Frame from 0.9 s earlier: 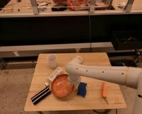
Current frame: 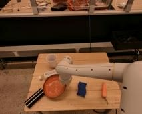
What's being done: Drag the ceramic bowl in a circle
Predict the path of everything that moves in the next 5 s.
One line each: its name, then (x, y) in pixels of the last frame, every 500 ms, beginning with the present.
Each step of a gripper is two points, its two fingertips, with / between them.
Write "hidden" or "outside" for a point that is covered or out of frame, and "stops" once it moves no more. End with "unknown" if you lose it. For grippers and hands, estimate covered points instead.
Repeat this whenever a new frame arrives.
orange ceramic bowl: (55, 86) (56, 85) (60, 83) (61, 83) (59, 87) (56, 88) (53, 87) (52, 86) (55, 84) (59, 83) (58, 86)
black box with white stripes: (35, 98) (35, 98) (35, 98) (35, 98) (35, 98) (34, 99) (32, 100) stops
robot's right gripper: (66, 88)/(65, 88) (67, 85)/(66, 85) (71, 85)/(70, 84) (73, 85)/(72, 85) (72, 88)/(71, 88) (65, 90)/(64, 90) (62, 87)/(61, 87) (64, 85)/(63, 85) (66, 84)/(65, 84) (72, 84)/(70, 84) (70, 87)/(69, 87)

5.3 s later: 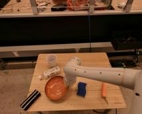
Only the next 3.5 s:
orange ceramic bowl: (57, 88) (53, 88) (52, 87) (54, 85) (57, 86) (54, 88) (51, 89) (51, 86)
robot's right gripper: (68, 88)/(67, 88) (64, 89)/(63, 89) (62, 85)/(61, 85) (67, 85)/(66, 85) (70, 86)/(69, 86) (67, 88)/(66, 88) (63, 89)/(61, 89) (62, 85)/(61, 85)

